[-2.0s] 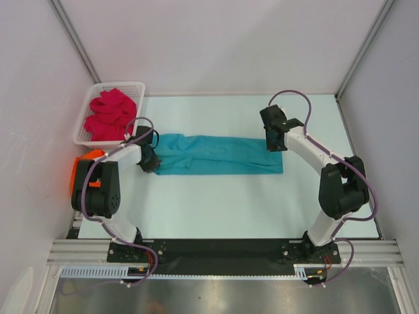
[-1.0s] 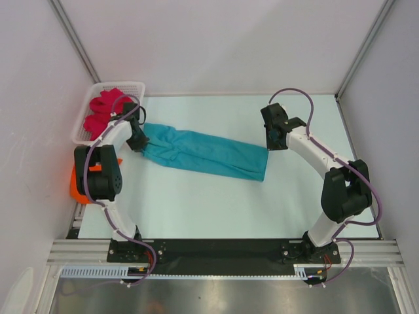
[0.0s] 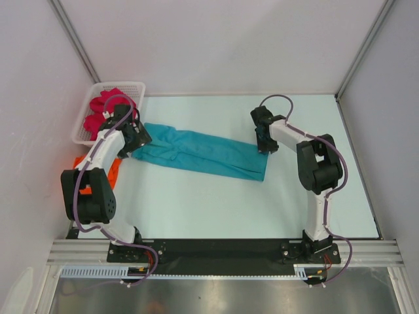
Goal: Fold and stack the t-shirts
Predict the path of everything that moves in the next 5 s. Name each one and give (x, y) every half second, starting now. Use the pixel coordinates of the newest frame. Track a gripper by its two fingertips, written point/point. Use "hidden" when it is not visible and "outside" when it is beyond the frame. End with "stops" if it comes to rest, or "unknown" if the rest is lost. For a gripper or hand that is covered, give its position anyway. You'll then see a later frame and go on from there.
teal t-shirt: (203, 153) (203, 153) (205, 152) (218, 156) (221, 157) (221, 157) (222, 157) (216, 150) (210, 147) (207, 146) (206, 146)
robot's left gripper: (128, 155)/(146, 144) (129, 154)/(147, 143) (131, 154)/(149, 143) (135, 156)/(153, 146) (136, 160)/(154, 149) (145, 162)/(162, 151) (163, 154)/(163, 154) (160, 133)/(160, 133) (151, 121)/(166, 111) (169, 144)/(187, 136) (213, 171)/(233, 168)
robot's right gripper: (265, 153)/(271, 152) (269, 151)/(271, 151) (273, 151)/(273, 151) (290, 163)/(290, 163) (278, 173)/(290, 171) (270, 158)/(283, 156) (270, 155)/(283, 153) (271, 153)/(284, 151) (271, 153)/(284, 151) (268, 155)/(281, 153) (269, 156)/(281, 155)

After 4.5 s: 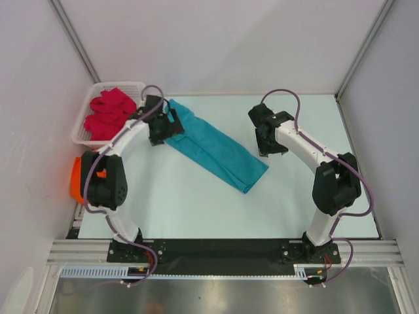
teal t-shirt: (208, 146) (206, 146) (205, 145) (205, 145) (204, 146) (200, 151) (197, 157) (196, 158) (195, 158) (195, 158) (192, 148)
robot's left gripper: (164, 142)/(182, 133) (211, 170)/(230, 167) (230, 183)/(250, 181) (237, 186)/(249, 185) (246, 188)/(246, 188) (224, 203)/(224, 203) (205, 211)/(205, 211) (199, 211)/(199, 211) (197, 211)/(197, 211) (195, 210)/(195, 210) (191, 193)/(191, 193)
robot's right gripper: (268, 155)/(281, 153) (269, 156)/(281, 155) (274, 154)/(287, 154) (274, 155)/(286, 155) (274, 155)/(285, 155) (270, 158)/(282, 157) (244, 183)/(256, 182) (232, 196)/(243, 194) (234, 201)/(239, 200) (235, 203)/(235, 203) (221, 169)/(221, 169)

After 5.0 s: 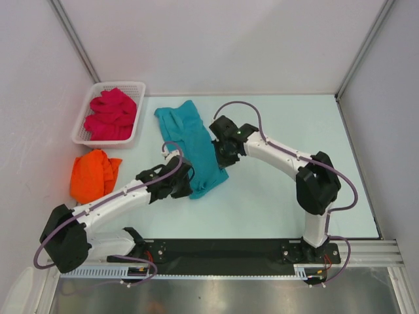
teal t-shirt: (192, 148) (191, 143) (190, 141) stops
robot's left gripper: (190, 191)/(190, 191) (178, 168)/(178, 168) (173, 164)/(173, 164) (171, 155)/(171, 155) (160, 159)/(180, 151) (158, 165)/(178, 158) (158, 172)/(178, 165) (157, 174)/(177, 167) (157, 175)/(177, 168) (158, 175)/(178, 169) (173, 176)/(192, 171)
robot's right gripper: (221, 167)/(221, 167) (222, 152)/(222, 152) (215, 142)/(215, 142) (220, 139)/(223, 139) (224, 140)/(233, 139) (214, 150)/(223, 148) (198, 162)/(206, 159) (200, 146)/(208, 144) (200, 143)/(207, 142) (207, 138)/(214, 137) (211, 151)/(219, 149)

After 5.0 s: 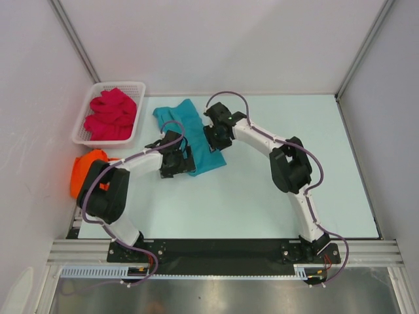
robot's left gripper: (174, 176)/(193, 171) (174, 174)/(194, 169) (177, 173)/(197, 167) (188, 179)/(207, 175) (182, 176)/(200, 171) (186, 170)/(188, 170) (186, 170)/(188, 170) (186, 170)/(188, 170) stops
robot's right gripper: (212, 152)/(220, 149) (218, 161)/(226, 159) (218, 161)/(226, 158) (220, 161)/(227, 158) (221, 161)/(228, 158) (223, 160)/(229, 159) (220, 163)/(226, 162) (219, 166)/(225, 164) (218, 165)/(224, 163) (215, 160)/(221, 158) (216, 164)/(222, 161)

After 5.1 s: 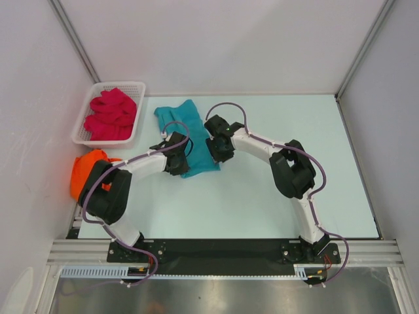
teal t-shirt: (187, 139) (186, 139) (185, 140) (186, 143) (188, 157) (187, 163) (189, 155) (193, 149) stops
robot's left gripper: (182, 172)/(184, 171) (181, 173)/(183, 172) (180, 173)/(182, 173) (178, 174)/(179, 174) (169, 184)/(171, 183) (167, 186)/(169, 185) (167, 159)/(170, 158) (165, 146)/(167, 145) (167, 146)/(170, 144) (162, 158)/(180, 150) (170, 153)/(180, 149)
robot's right gripper: (216, 164)/(222, 162) (215, 168)/(221, 166) (210, 170)/(213, 170) (214, 176)/(214, 176) (214, 195)/(214, 195) (203, 183)/(203, 183) (208, 150)/(208, 150) (209, 134)/(209, 134) (207, 133)/(207, 133) (205, 136)/(205, 136) (206, 136)/(206, 136)

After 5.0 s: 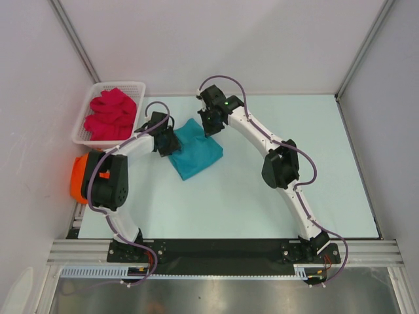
teal t-shirt: (195, 150) (195, 150) (195, 149) (192, 148) (186, 149) (181, 166) (184, 167) (191, 160) (187, 157) stops
robot's left gripper: (171, 153)/(179, 149) (178, 154)/(178, 154) (175, 147)/(175, 147) (168, 147)/(168, 147) (163, 144)/(163, 144) (152, 169)/(152, 169) (158, 167)/(158, 167) (173, 137)/(173, 137) (166, 135)/(166, 135) (159, 137)/(168, 132) (152, 142)/(171, 132)
robot's right gripper: (206, 136)/(206, 136) (207, 137)/(207, 137) (209, 135)/(209, 135) (205, 129)/(205, 129) (208, 151)/(208, 151) (200, 176)/(200, 176) (202, 167)/(202, 167) (213, 138)/(213, 138) (208, 134)/(208, 134) (212, 129)/(218, 127) (221, 132)/(227, 130)

